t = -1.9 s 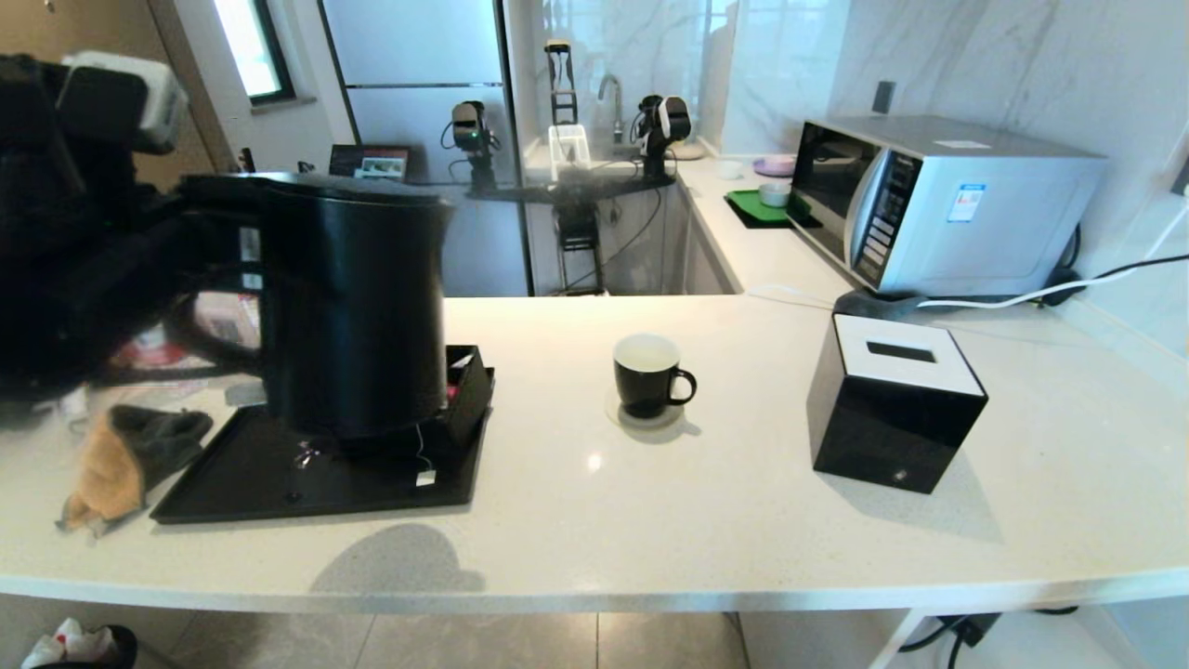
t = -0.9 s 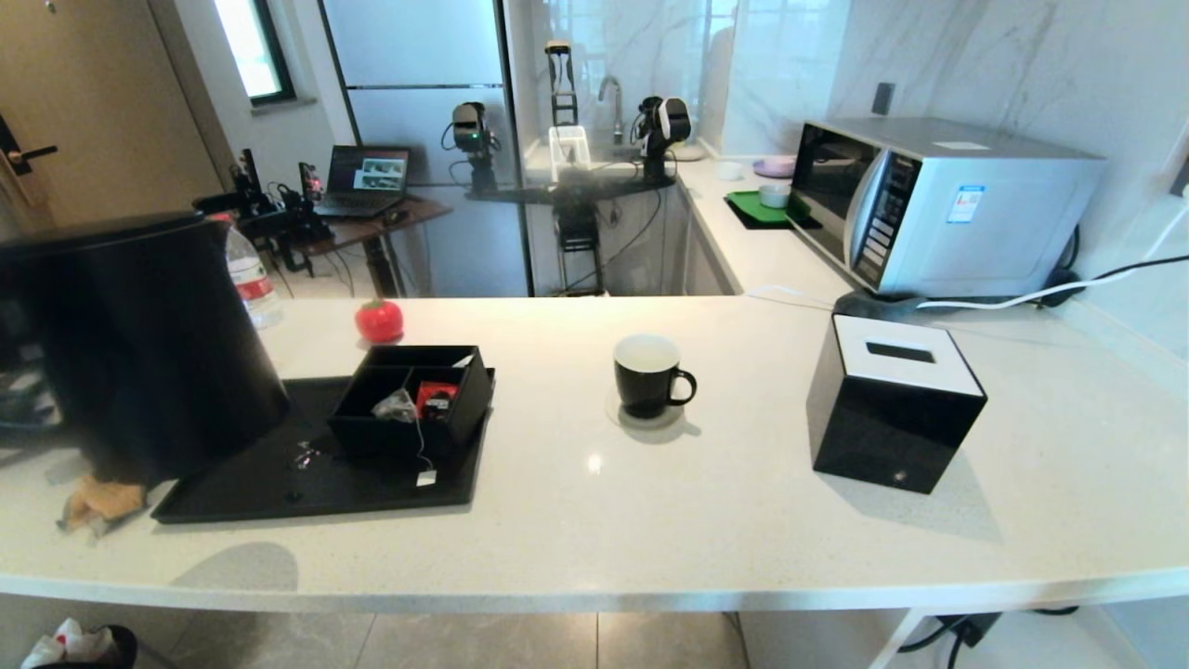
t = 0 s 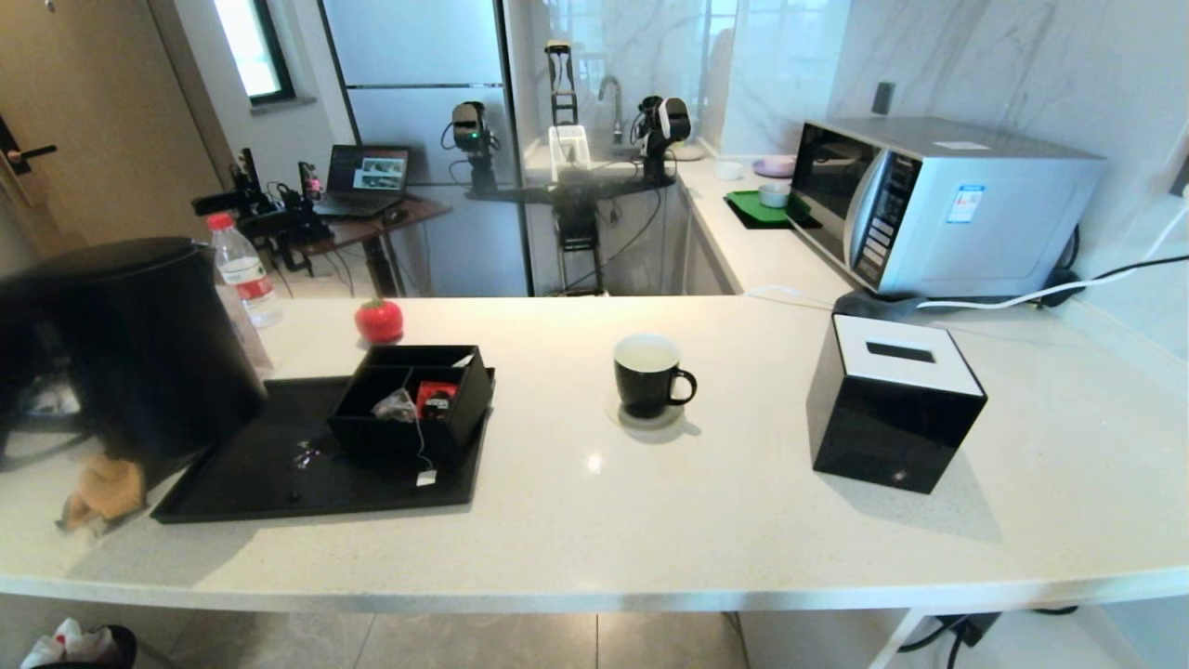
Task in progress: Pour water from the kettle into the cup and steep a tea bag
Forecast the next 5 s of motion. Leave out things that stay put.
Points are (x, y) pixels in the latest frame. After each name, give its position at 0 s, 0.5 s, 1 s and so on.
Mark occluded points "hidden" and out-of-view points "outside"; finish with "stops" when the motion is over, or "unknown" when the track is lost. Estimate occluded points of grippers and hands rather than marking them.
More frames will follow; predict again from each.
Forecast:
black electric kettle: (141, 353) (184, 363) (223, 385) (247, 375) stops
robot's left gripper: outside (56, 336) (114, 358) (146, 348) (159, 355) (157, 369) (156, 378) (151, 382) (149, 395) (136, 410) (121, 447)

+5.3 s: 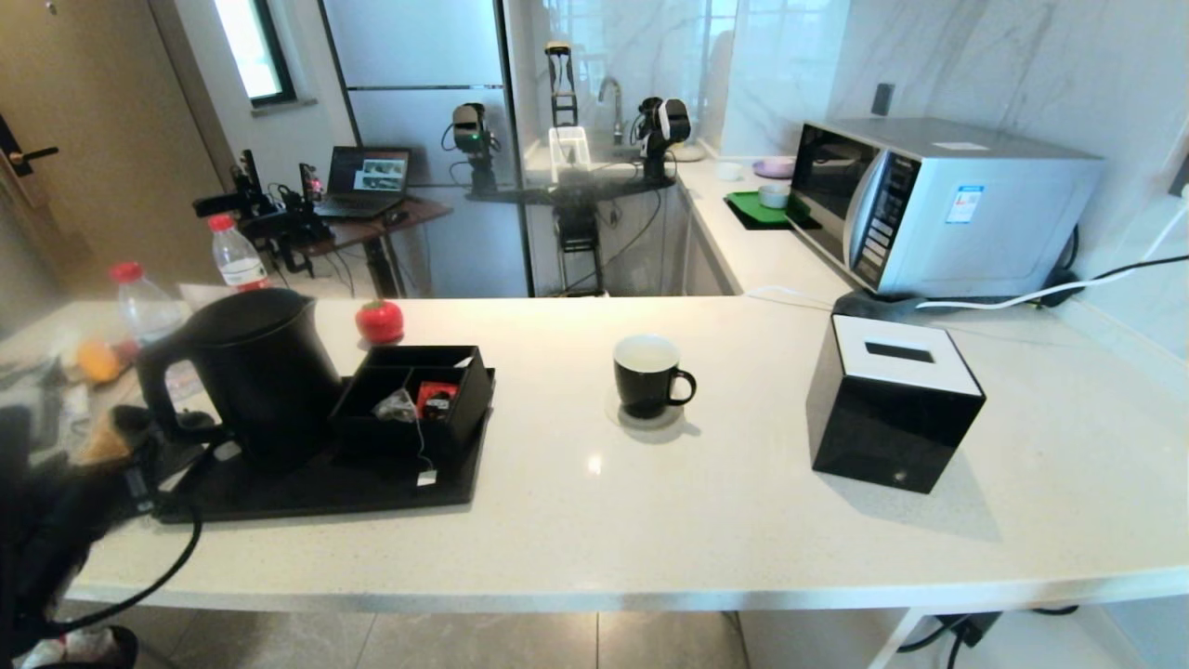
robot's left gripper: (108, 463) (77, 468) (94, 409) (170, 378) (214, 445) (239, 432) (296, 434) (330, 422) (360, 396) (370, 392) (377, 390)

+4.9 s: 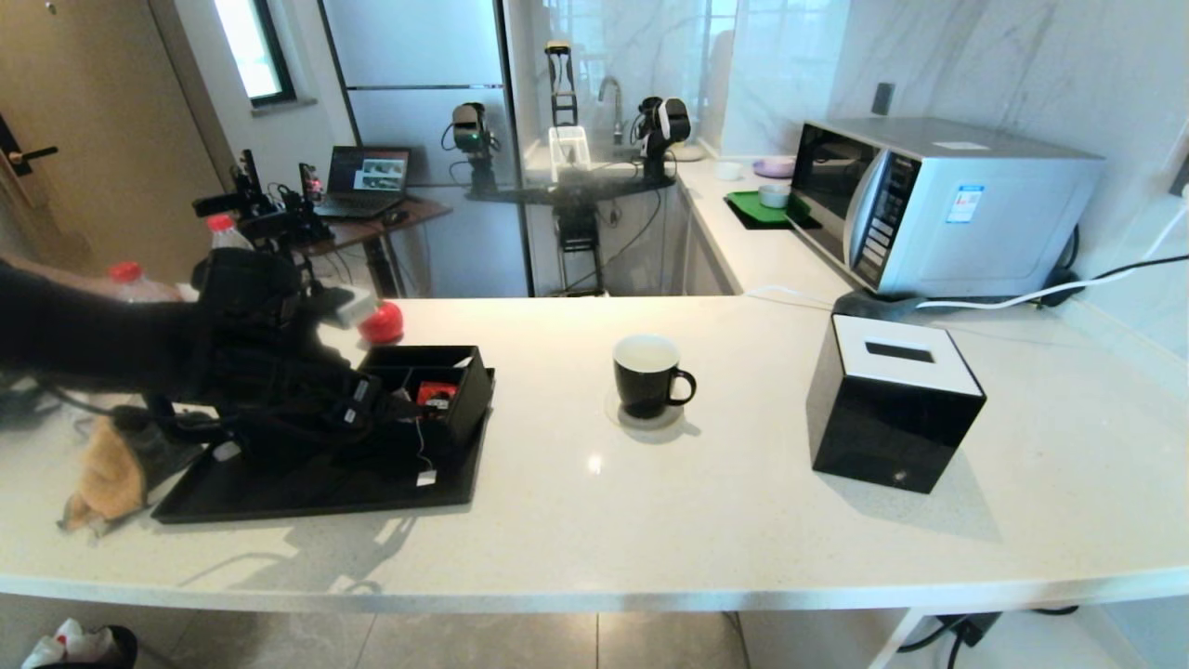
tea bag with string and tag: (394, 407) (394, 407) (394, 407) (394, 407) (389, 404) (385, 398) (370, 385) (371, 367) (374, 349) (377, 330) (393, 321)
robot's left gripper: (375, 394) (382, 391) (386, 390) (388, 388) (387, 386) (381, 379) (365, 365) (346, 338) (340, 317) (366, 301) (396, 287)

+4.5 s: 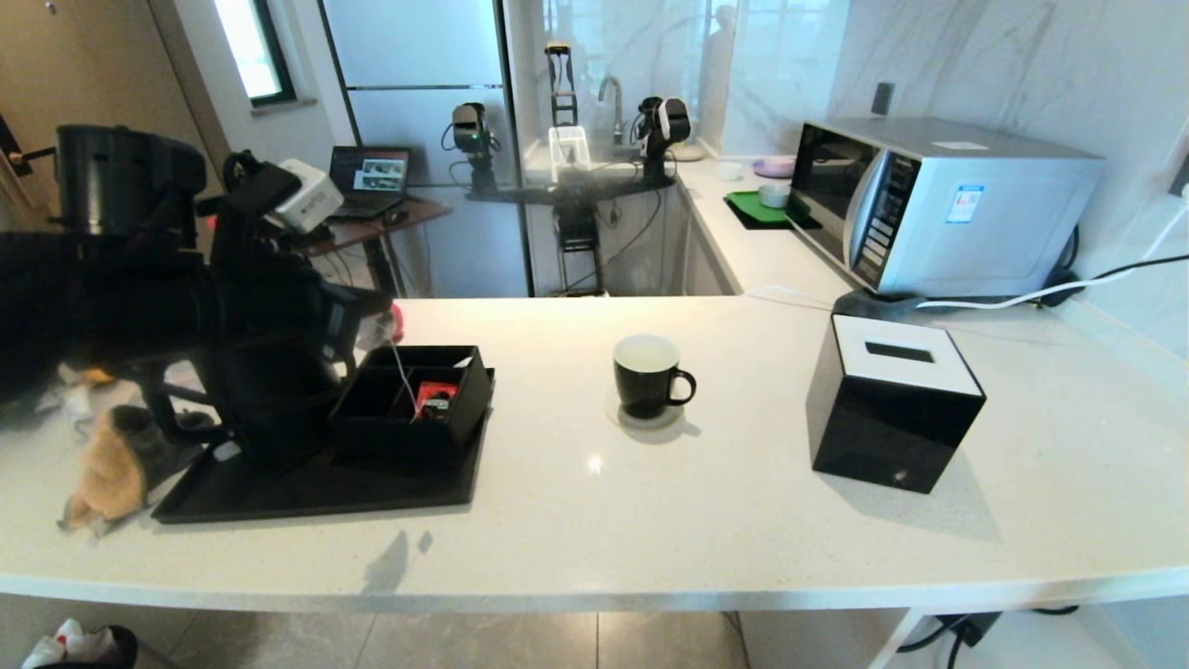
tea bag with string and tag: (377, 329) (394, 320) (412, 312) (426, 303) (438, 298) (456, 294) (476, 292) (500, 294) (525, 299) (545, 304) (551, 304)
robot's left gripper: (368, 300) (397, 286) (414, 278) (417, 274) (429, 268) (450, 272) (463, 257) (488, 261) (516, 267) (541, 272) (543, 268)
robot's right gripper: outside outside outside outside (1144, 450) (844, 287) (648, 327) (611, 355) (582, 356) (577, 357) (573, 365)

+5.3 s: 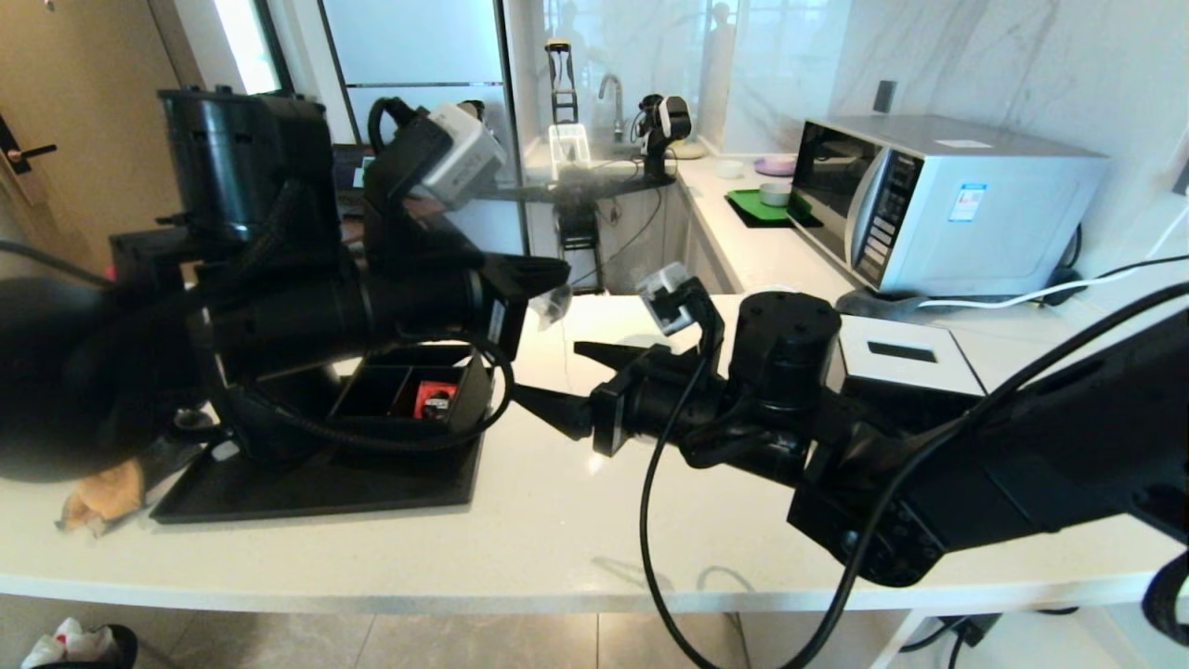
tea bag with string and tag: (550, 303) (550, 303) (556, 307) (552, 324) (550, 328) (548, 331) (548, 327) (548, 327) (550, 328) (551, 333) (548, 344)
robot's left gripper: (542, 268) (543, 267) (545, 270) (544, 286) (538, 295) (539, 295) (539, 291) (539, 292) (541, 293) (542, 294) (540, 306)
robot's right gripper: (574, 372) (576, 381) (575, 377) (576, 372) (589, 350) (598, 333) (596, 315) stops

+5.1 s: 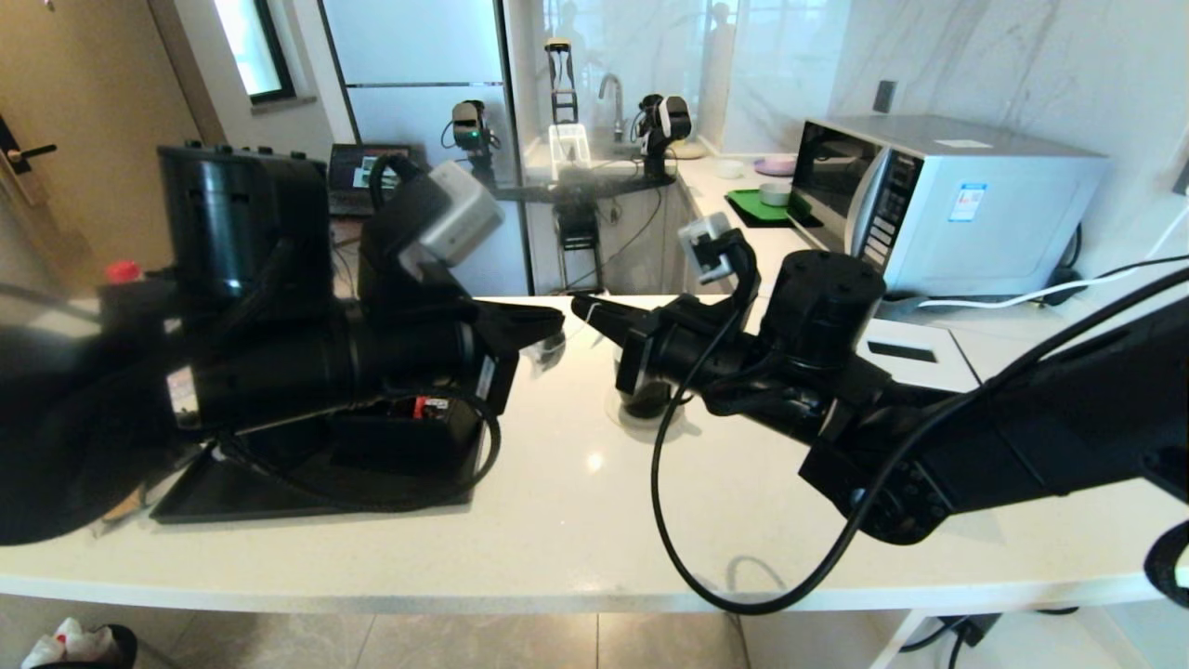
tea bag with string and tag: (546, 349) (541, 350) (543, 361) (574, 421) (578, 412) (611, 395) (581, 408) (585, 406) (639, 384) (656, 382) (653, 390)
robot's left gripper: (537, 316) (529, 318) (529, 318) (529, 319) (519, 357) (475, 406) (467, 401) (418, 414) (372, 426) (280, 549) (190, 629)
robot's right gripper: (600, 311) (600, 311) (600, 309) (600, 309) (603, 308) (605, 307) (607, 309) (619, 297) (639, 289) (646, 295) (657, 295)

